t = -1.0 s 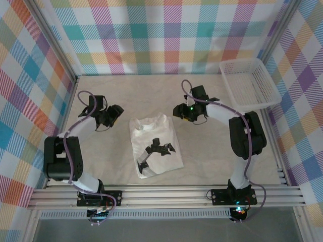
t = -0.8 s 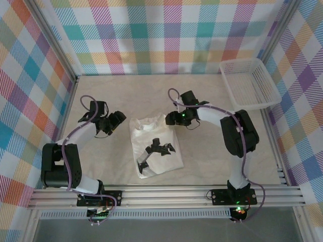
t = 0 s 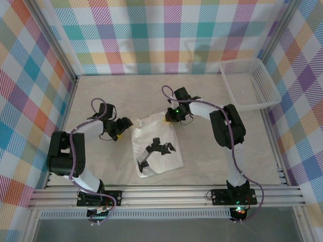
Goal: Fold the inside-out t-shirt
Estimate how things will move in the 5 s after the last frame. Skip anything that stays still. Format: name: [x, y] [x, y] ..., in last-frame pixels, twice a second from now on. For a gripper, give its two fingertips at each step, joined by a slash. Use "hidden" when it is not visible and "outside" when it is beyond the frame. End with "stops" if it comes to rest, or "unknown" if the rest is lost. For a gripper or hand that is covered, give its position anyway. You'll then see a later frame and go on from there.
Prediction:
white printed t-shirt: [155, 145] [156, 145] [156, 144] [154, 141] [154, 137] [153, 133] [147, 129] [134, 124] [120, 120] [118, 118] [118, 97]
robot's left gripper: [123, 134]/[131, 126] [127, 125]/[135, 119] [138, 123]/[140, 121] [137, 99]/[138, 98] [134, 120]/[134, 120] [133, 131]/[133, 131] [131, 125]/[136, 122] [117, 125]/[126, 120] [98, 134]/[113, 124] [110, 134]/[121, 125] [117, 106]/[122, 100]
robot's right gripper: [166, 120]/[167, 120] [166, 121]/[166, 121] [166, 121]/[166, 121] [167, 108]/[167, 108] [170, 111]/[171, 111] [174, 128]/[174, 128] [169, 124]/[174, 124] [173, 126]/[180, 128] [130, 127]/[135, 129] [152, 116]/[160, 118] [170, 116]/[179, 119]

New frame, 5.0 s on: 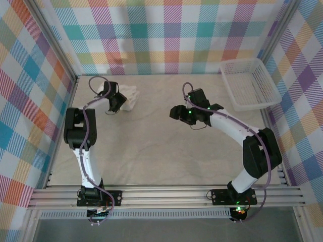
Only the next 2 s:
white printed t-shirt: [118, 97] [113, 78] stops
robot's left gripper: [117, 106]/[122, 100] [116, 86]/[121, 79] [111, 88]/[120, 78] [98, 134]/[114, 128] [97, 130]/[114, 127]
robot's right gripper: [171, 115]/[179, 119] [179, 108]/[187, 112] [201, 105]/[213, 108] [214, 121]/[232, 123] [217, 118]/[233, 120]

